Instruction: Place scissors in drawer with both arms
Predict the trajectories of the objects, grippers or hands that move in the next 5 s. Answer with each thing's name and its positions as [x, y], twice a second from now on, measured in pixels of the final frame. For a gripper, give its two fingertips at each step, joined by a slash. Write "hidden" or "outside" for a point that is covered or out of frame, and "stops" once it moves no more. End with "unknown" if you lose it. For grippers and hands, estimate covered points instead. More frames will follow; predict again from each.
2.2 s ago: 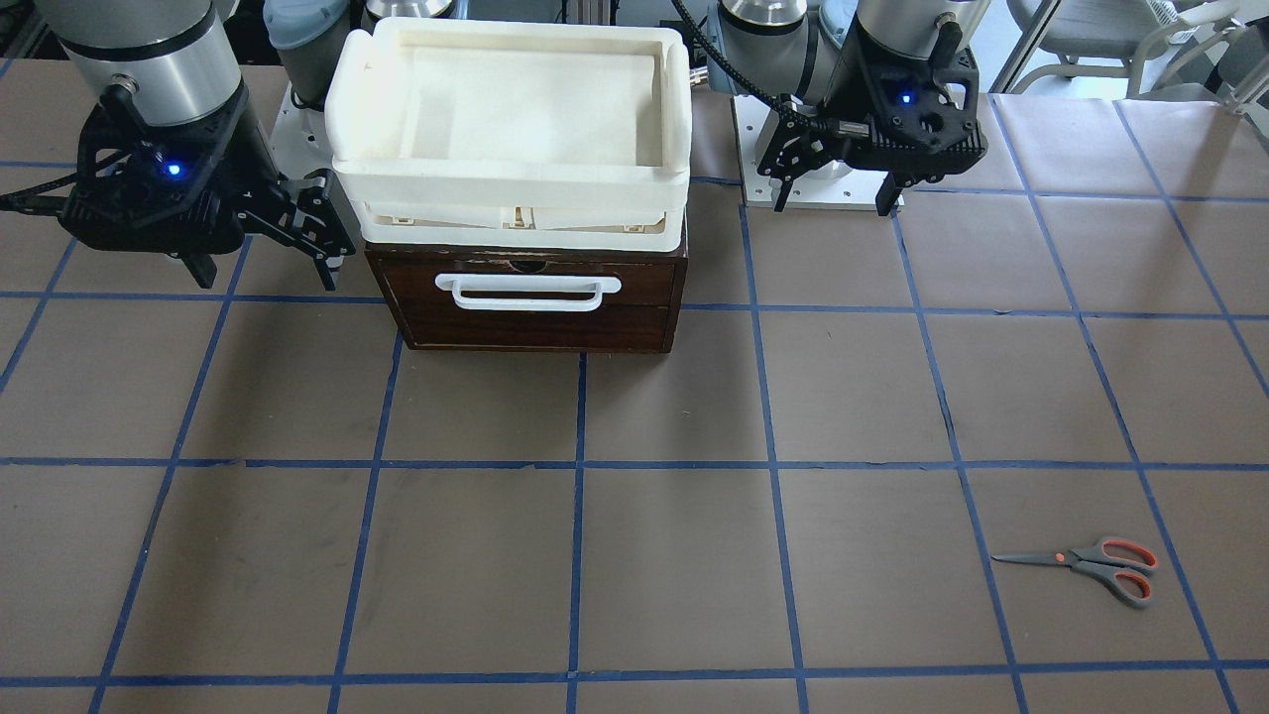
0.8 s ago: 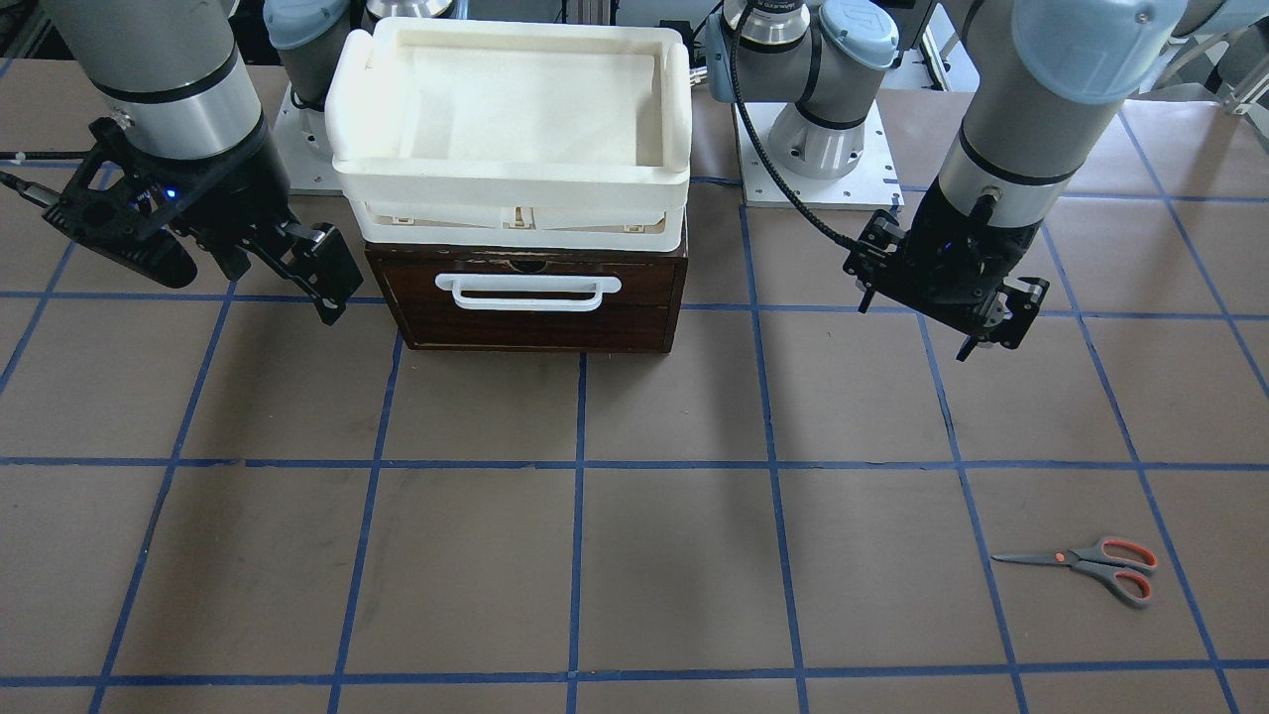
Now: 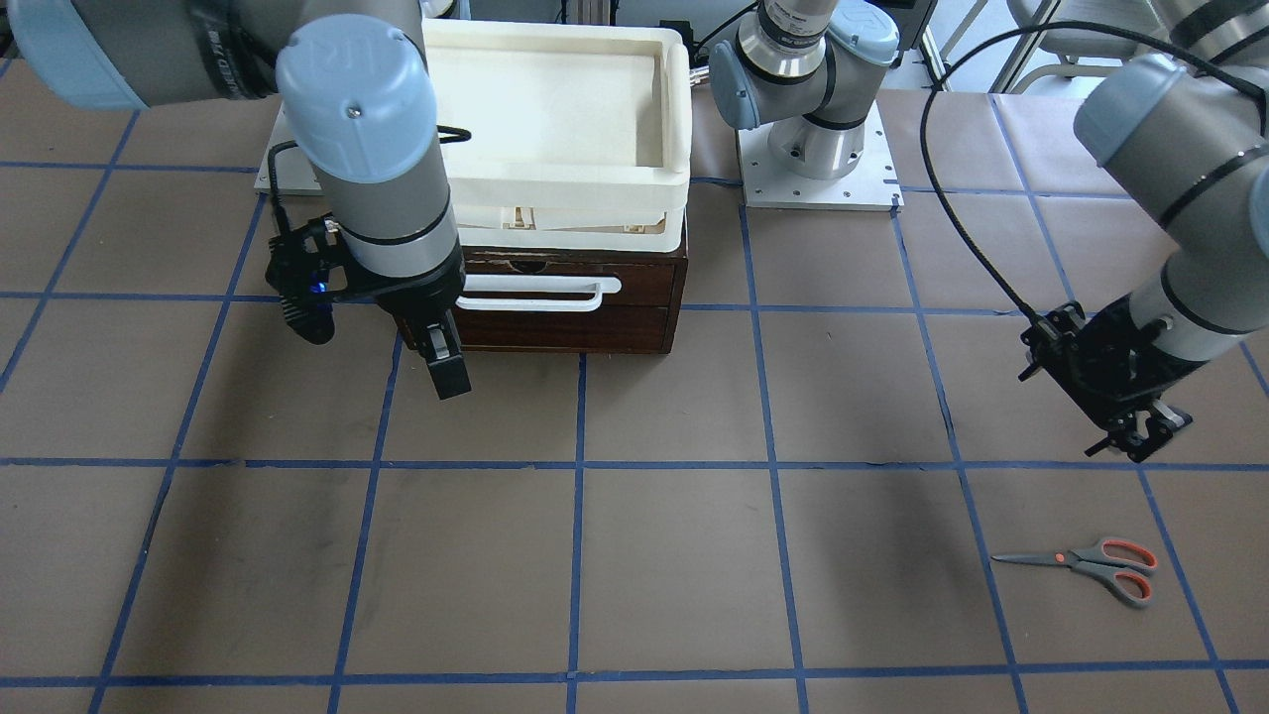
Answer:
scissors with red and grey handles: [1091, 567] [1091, 567] [1091, 567] [1091, 567] [1091, 567] [1091, 567] [1098, 568] [1107, 570] [1114, 573] [1097, 570] [1058, 552]
robot's left gripper: [1084, 449]/[1025, 384] [1111, 539]/[1080, 467] [1108, 570]/[1099, 500] [1106, 584]/[1086, 514] [1089, 586]/[1070, 521] [1087, 584]/[1072, 529] [1088, 579]/[1079, 548] [1099, 580]/[1091, 555] [1102, 583]/[1094, 557] [1092, 582]/[1082, 555] [1050, 560]/[1042, 531]
robot's right gripper: [454, 382]/[431, 304] [514, 388]/[498, 312] [536, 372]/[525, 296] [535, 369]/[528, 293] [533, 363]/[526, 288] [534, 365]/[527, 291] [534, 368]/[527, 294] [534, 371]/[527, 298] [538, 384]/[529, 311] [545, 404]/[533, 330] [546, 417]/[531, 342]

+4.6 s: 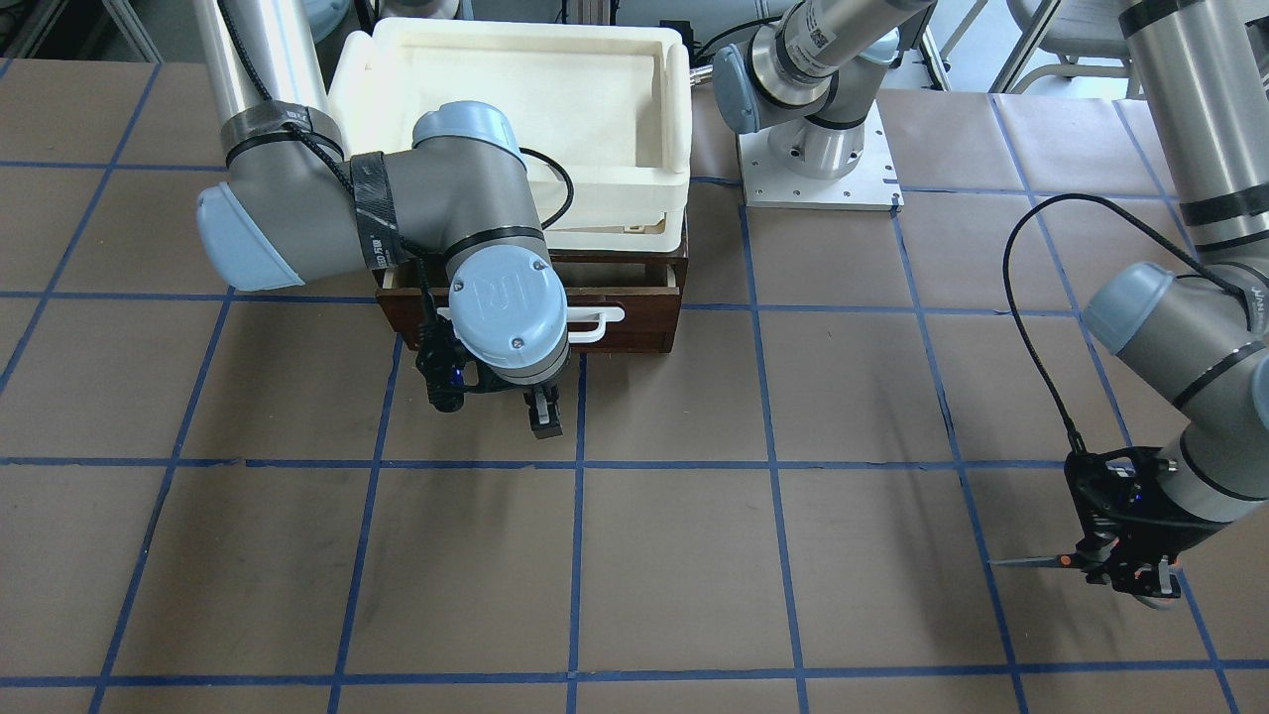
scissors with red and grey handles: [1095, 569] [1052, 550] [1011, 527] [985, 455] [964, 357] [939, 304] [915, 283] [906, 257] [898, 231] stops
wooden drawer with white handle: [527, 299] [526, 306] [525, 312] [525, 320] [522, 329] [521, 337] [519, 344] [518, 351] stops
robot's left gripper: [1089, 579]/[1080, 552] [1042, 557]/[1034, 528] [1003, 539]/[996, 510] [978, 466]/[971, 437] [954, 354]/[948, 326] [931, 323]/[926, 297] [896, 290]/[889, 263] [880, 251]/[874, 225] stops
robot's right gripper: [545, 406]/[533, 332] [545, 419]/[530, 344] [546, 437]/[528, 362] [548, 453]/[529, 377] [541, 470]/[520, 394] [539, 490]/[518, 413] [543, 500]/[517, 423] [543, 517]/[516, 439] [540, 527]/[512, 449] [542, 535]/[513, 458] [547, 536]/[515, 459]

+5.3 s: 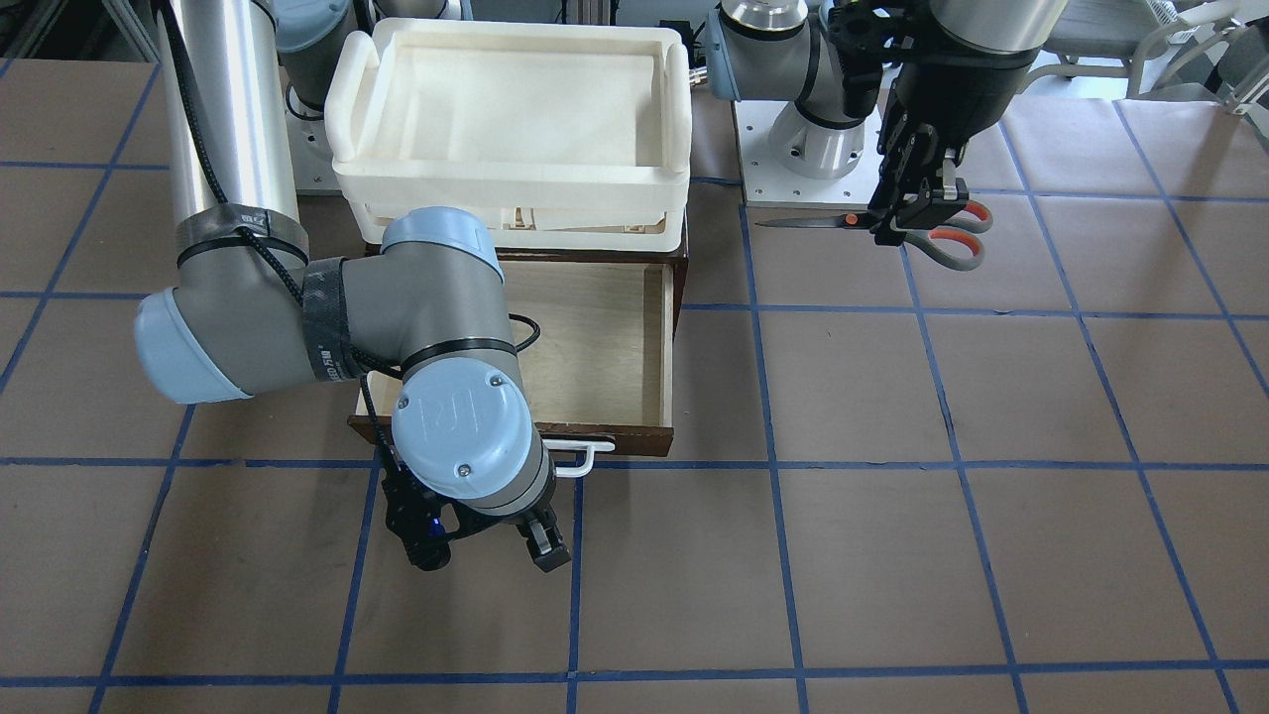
scissors with red and grey handles: [894, 230] [854, 242] [815, 254] [755, 275] [677, 304] [611, 331] [572, 349] stops
robot's left gripper: [883, 243]/[877, 217] [876, 248]/[869, 221] [838, 258]/[830, 232] [733, 284]/[728, 258] [649, 307]/[645, 282] [602, 341]/[600, 316] [563, 362]/[563, 337] [563, 359]/[563, 335] [561, 361]/[561, 337] [556, 357]/[557, 334] [553, 364]/[555, 328]
robot's right gripper: [546, 534]/[513, 458] [509, 508]/[458, 436] [394, 467]/[313, 412] [278, 424]/[175, 387] [294, 384]/[185, 366] [298, 376]/[185, 367] [286, 373]/[171, 366] [287, 372]/[173, 364] [288, 366]/[174, 358] [289, 364]/[176, 356] [297, 364]/[186, 356]

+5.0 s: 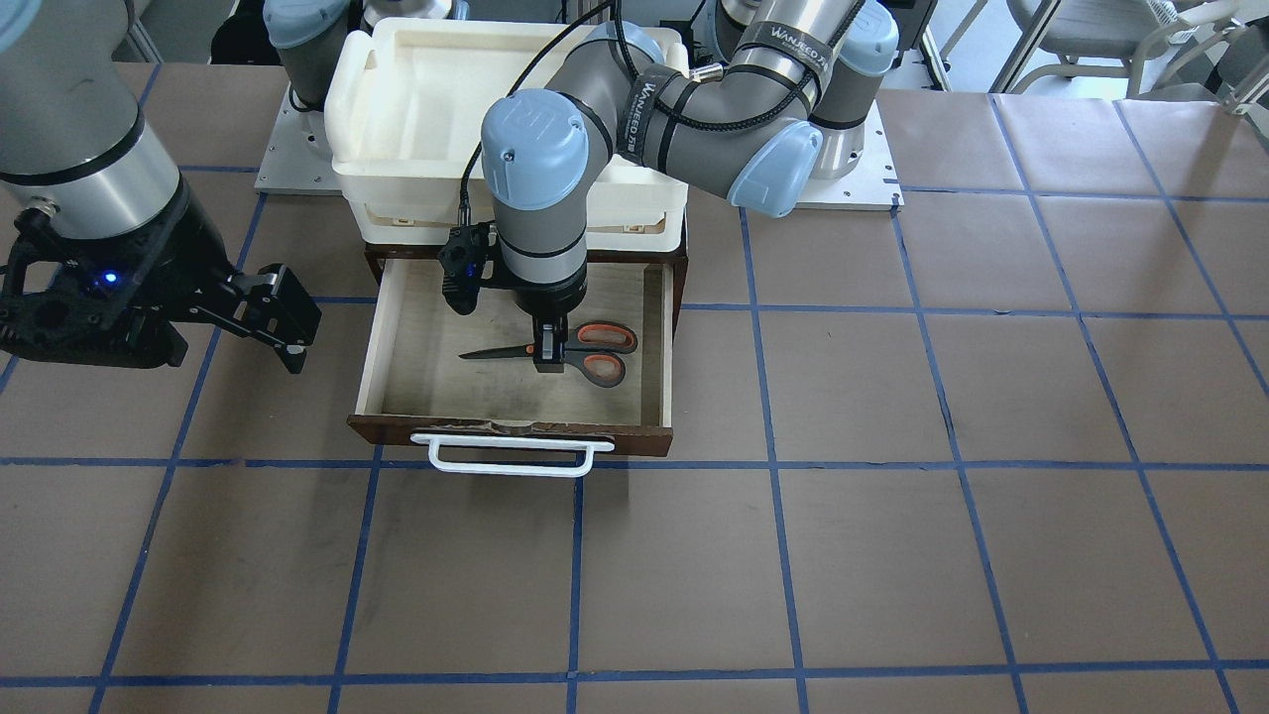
robot's left gripper: [553, 364]/[555, 328] [539, 384]/[543, 330] [550, 383]/[549, 329] [636, 330]/[617, 273] [790, 271]/[739, 217] [864, 255]/[775, 211] [915, 219]/[819, 201] [950, 216]/[854, 208] [929, 228]/[833, 217] stops
robot's right gripper: [296, 364]/[185, 356] [288, 358]/[176, 347] [307, 341]/[194, 333] [341, 328]/[228, 324] [356, 322]/[245, 320] [353, 322]/[244, 320] [353, 312]/[244, 310] [353, 308]/[244, 305] [354, 297]/[245, 293] [351, 293]/[242, 289] [337, 291]/[226, 286]

